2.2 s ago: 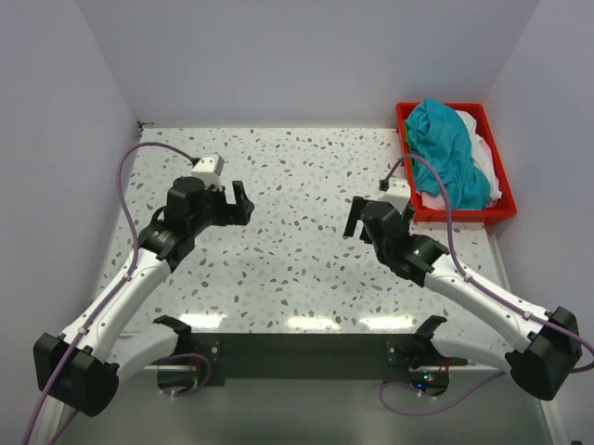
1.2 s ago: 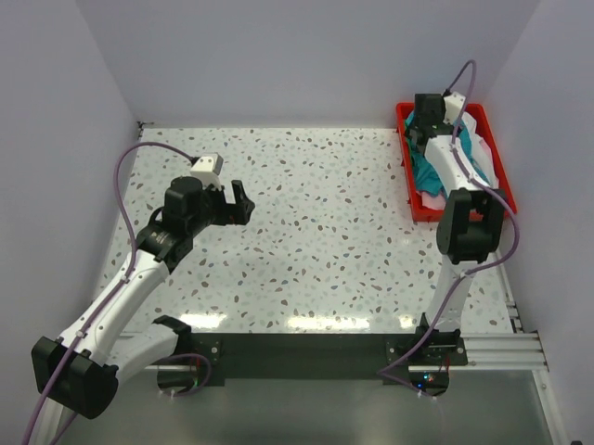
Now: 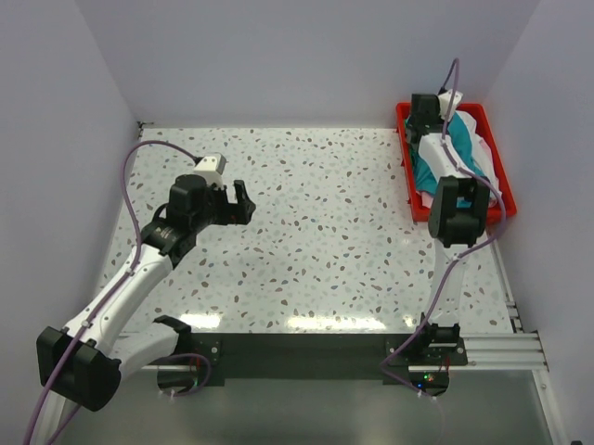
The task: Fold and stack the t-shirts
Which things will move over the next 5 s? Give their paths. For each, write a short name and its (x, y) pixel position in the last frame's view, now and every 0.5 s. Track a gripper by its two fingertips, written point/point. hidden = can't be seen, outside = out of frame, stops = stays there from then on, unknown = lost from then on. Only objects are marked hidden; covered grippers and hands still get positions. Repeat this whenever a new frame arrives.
teal t-shirt: (446, 156) (422, 161) (360, 184) (332, 211) (335, 218) (335, 218) (338, 215) (340, 212) (341, 219) (342, 225) (342, 225)
robot's left gripper: (223, 203)/(254, 206) (223, 203)/(253, 206) (217, 201)/(248, 201) (236, 213)/(262, 210) (262, 228)/(284, 226) (283, 198)/(304, 200) (295, 194)/(309, 196) (277, 171)/(277, 171) (286, 167)/(305, 169) (297, 190)/(315, 195) (306, 195)/(313, 197)
robot's right gripper: (439, 137)/(439, 137) (437, 82)/(437, 82) (374, 73)/(375, 73) (373, 160)/(394, 166) (343, 249)/(362, 251) (332, 267)/(351, 269) (341, 270)/(341, 270) (360, 241)/(360, 241) (374, 226)/(374, 226) (376, 230)/(376, 230) (376, 232)/(376, 232)

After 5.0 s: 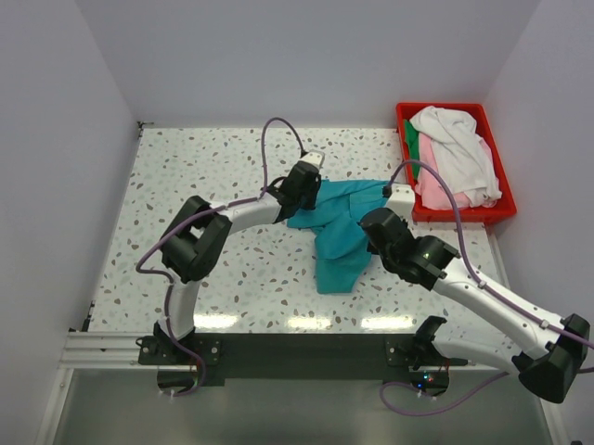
teal t-shirt: (342, 225) (342, 227) (311, 201) (299, 197) (286, 211) (292, 217) (292, 217) (292, 216) (287, 216) (281, 217) (280, 217)
robot's left gripper: (306, 195)/(313, 197) (296, 184)/(296, 184) (224, 105)/(224, 105) (169, 93)/(169, 93) (199, 138)/(220, 131) (208, 214)/(224, 202) (225, 282)/(236, 273) (222, 290)/(234, 280) (212, 267)/(212, 267) (197, 245)/(206, 237) (190, 264)/(205, 249)
robot's right gripper: (376, 232)/(376, 232) (380, 223)/(380, 223) (432, 178)/(432, 178) (468, 149)/(468, 149) (383, 174)/(398, 176) (377, 206)/(406, 213) (380, 242)/(406, 249) (380, 245)/(406, 253) (380, 247)/(394, 251) (371, 247)/(389, 252) (371, 253)/(387, 258)

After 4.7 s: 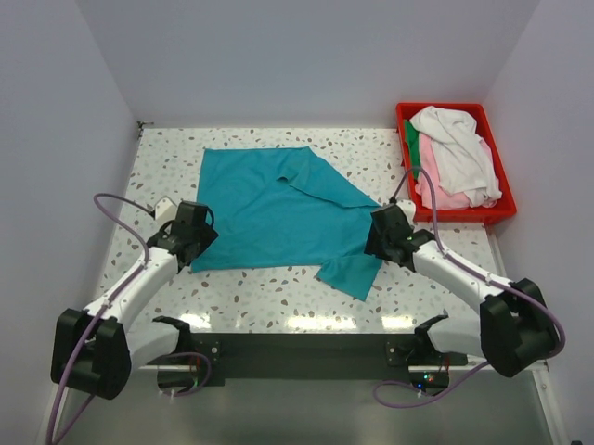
teal t-shirt: (280, 217) (280, 217) (280, 217) (282, 201) (271, 197) (274, 176) (286, 127) (292, 148) (294, 196) (294, 206) (293, 207)
robot's left gripper: (193, 249)/(208, 235) (190, 271)/(204, 257) (196, 266)/(202, 261) (197, 232)/(197, 232) (132, 146)/(132, 146) (174, 105)/(174, 105) (157, 35)/(157, 35) (182, 159)/(182, 159) (197, 239)/(197, 239) (195, 250)/(200, 245) (188, 264)/(199, 251)
robot's right gripper: (370, 248)/(389, 252) (371, 254)/(387, 258) (375, 258)/(382, 260) (379, 228)/(379, 228) (427, 161)/(427, 161) (383, 127)/(383, 127) (382, 42)/(382, 42) (379, 170)/(379, 170) (376, 239)/(380, 240) (369, 266)/(384, 272) (356, 289)/(370, 294)

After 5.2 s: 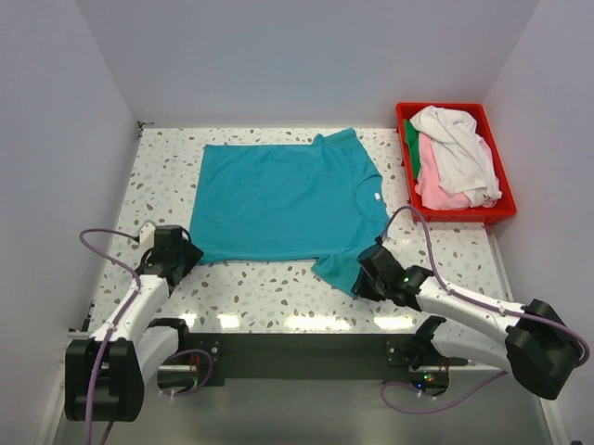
teal t-shirt: (293, 207) (294, 209) (295, 210) (292, 200) (292, 195) stops
robot's left gripper: (184, 267)/(197, 253) (189, 264)/(192, 261) (188, 253)/(188, 253) (195, 220)/(195, 220) (199, 204)/(199, 204) (200, 197)/(200, 197) (201, 198)/(201, 198) (196, 198)/(206, 188) (193, 196)/(203, 185) (212, 214)/(221, 206) (211, 216)/(222, 207)
robot's right gripper: (352, 290)/(358, 292) (367, 288)/(367, 288) (374, 279)/(374, 279) (370, 229)/(370, 229) (364, 204)/(364, 204) (368, 194)/(368, 194) (367, 190)/(367, 190) (363, 184)/(370, 187) (345, 205)/(356, 208) (337, 206)/(346, 208) (329, 183)/(340, 186)

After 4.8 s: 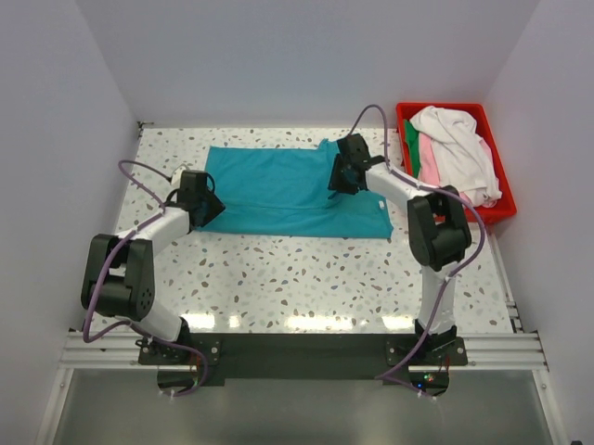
teal t-shirt: (292, 191) (292, 191) (292, 191) (292, 191) (292, 191) (292, 191) (293, 197) (293, 225) (292, 232) stops
robot's left gripper: (212, 215)/(221, 207) (206, 213)/(220, 201) (200, 228)/(211, 218) (194, 237)/(210, 223) (193, 238)/(206, 224) (197, 229)/(201, 225) (197, 230)/(197, 230) (183, 257)/(184, 255) (169, 219)/(186, 201) (197, 177)/(212, 171) (207, 175)/(218, 171)
robot's right gripper: (331, 188)/(339, 190) (336, 185)/(347, 188) (342, 205)/(342, 205) (325, 194)/(331, 196) (334, 203)/(351, 207) (378, 226)/(397, 234) (382, 238)/(382, 238) (387, 258)/(388, 259) (373, 220)/(396, 229) (354, 174)/(371, 177) (351, 164)/(368, 166)

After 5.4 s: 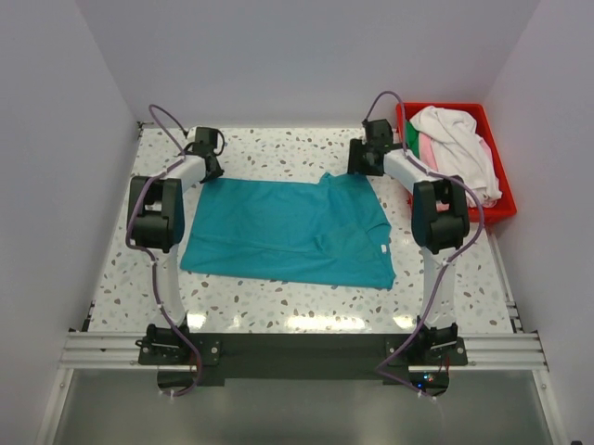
teal t-shirt: (292, 232) (291, 230) (292, 222) (294, 219) (293, 228) (294, 233) (294, 234) stops
robot's left gripper: (207, 178)/(213, 175) (210, 176)/(210, 176) (211, 170)/(211, 170) (206, 167)/(206, 167) (201, 188)/(201, 188) (199, 215)/(203, 212) (197, 215)/(210, 205) (201, 215)/(213, 206) stops
robot's right gripper: (350, 171)/(367, 173) (357, 172)/(358, 172) (362, 165)/(362, 165) (368, 162)/(368, 162) (374, 186)/(374, 186) (373, 215)/(376, 215) (356, 199)/(371, 202) (332, 204)/(346, 204) (334, 212)/(334, 212) (329, 226)/(329, 226) (329, 237)/(329, 237)

